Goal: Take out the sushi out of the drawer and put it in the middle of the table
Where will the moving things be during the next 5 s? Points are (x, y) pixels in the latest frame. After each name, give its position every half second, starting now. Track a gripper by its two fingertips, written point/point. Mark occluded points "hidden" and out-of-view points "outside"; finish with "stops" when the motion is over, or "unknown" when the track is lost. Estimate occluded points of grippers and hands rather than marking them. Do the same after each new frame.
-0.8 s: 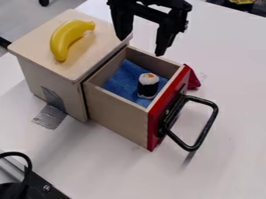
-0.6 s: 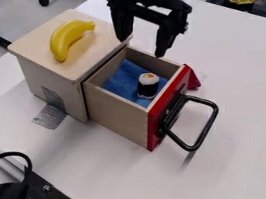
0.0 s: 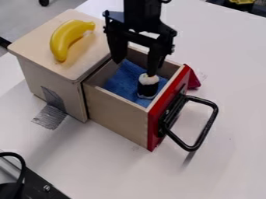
toy sushi roll: (148, 86) (148, 86) (152, 86) (150, 86) (149, 86) (150, 86) (148, 86) (178, 55) (224, 36) (244, 69) (238, 88)
black robot gripper: (118, 62)/(151, 75) (120, 71)/(152, 85) (127, 76)/(159, 91) (129, 75)/(161, 88) (131, 73)/(163, 86) (132, 79)/(163, 91) (136, 82)/(156, 90) (169, 52)/(185, 57) (216, 33)/(231, 38) (235, 64)/(251, 71) (228, 84)/(247, 93)

